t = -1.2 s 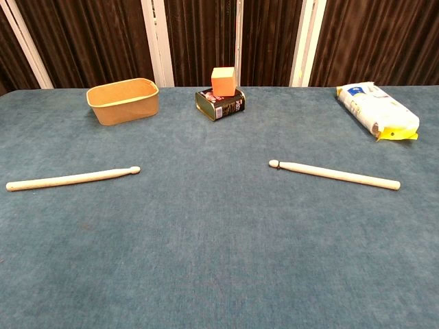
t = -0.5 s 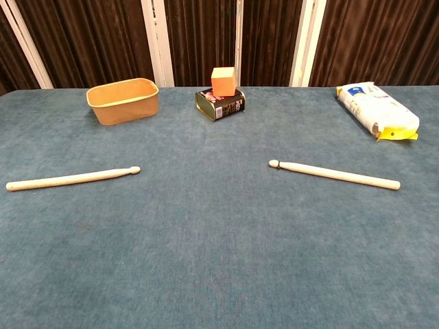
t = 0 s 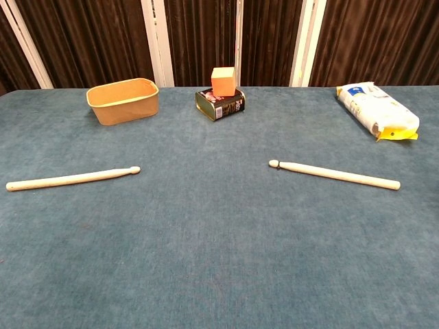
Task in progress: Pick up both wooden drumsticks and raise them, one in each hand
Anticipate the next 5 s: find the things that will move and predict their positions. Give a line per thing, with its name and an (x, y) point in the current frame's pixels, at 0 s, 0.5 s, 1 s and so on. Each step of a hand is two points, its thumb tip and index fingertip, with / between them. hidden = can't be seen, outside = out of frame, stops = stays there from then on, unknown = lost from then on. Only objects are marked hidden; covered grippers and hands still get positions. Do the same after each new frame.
wooden drumstick with black band: (335, 174) (335, 174) (335, 174) (335, 174) (335, 175) (337, 177) (339, 172) (347, 130) (362, 97) (367, 100) (369, 103)
right robot hand: outside (420, 147)/(412, 128) (373, 185)/(366, 168) (361, 186)/(354, 170) (361, 187)/(355, 171) (361, 191)/(359, 178) (362, 187)/(361, 174) (370, 152)/(371, 138) (386, 125)/(388, 110) (390, 128)/(393, 114) (392, 130)/(394, 117)

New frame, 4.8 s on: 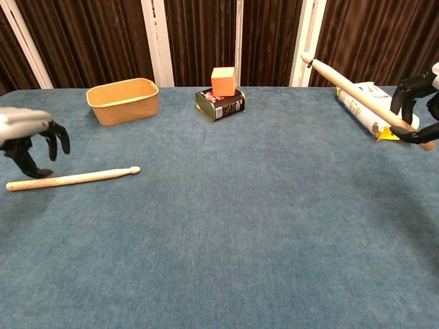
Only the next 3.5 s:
wooden drumstick with black band: (368, 101) (370, 106) (371, 108) (370, 109) (370, 99) (347, 73) (336, 60) (329, 46)
plain wooden drumstick: (73, 179) (73, 179) (71, 180) (65, 180) (87, 124) (164, 62) (219, 38) (233, 38)
left robot hand: (52, 172)/(67, 153) (59, 187)/(68, 174) (57, 189)/(62, 179) (59, 193)/(58, 180) (78, 139)/(78, 125) (147, 82)/(147, 66) (198, 62)/(200, 43) (212, 62)/(212, 43)
right robot hand: (391, 129)/(394, 115) (392, 132)/(395, 119) (393, 134)/(396, 121) (392, 134)/(395, 121) (391, 126)/(394, 112) (369, 102)/(373, 88) (358, 91)/(362, 76) (351, 76)/(356, 62)

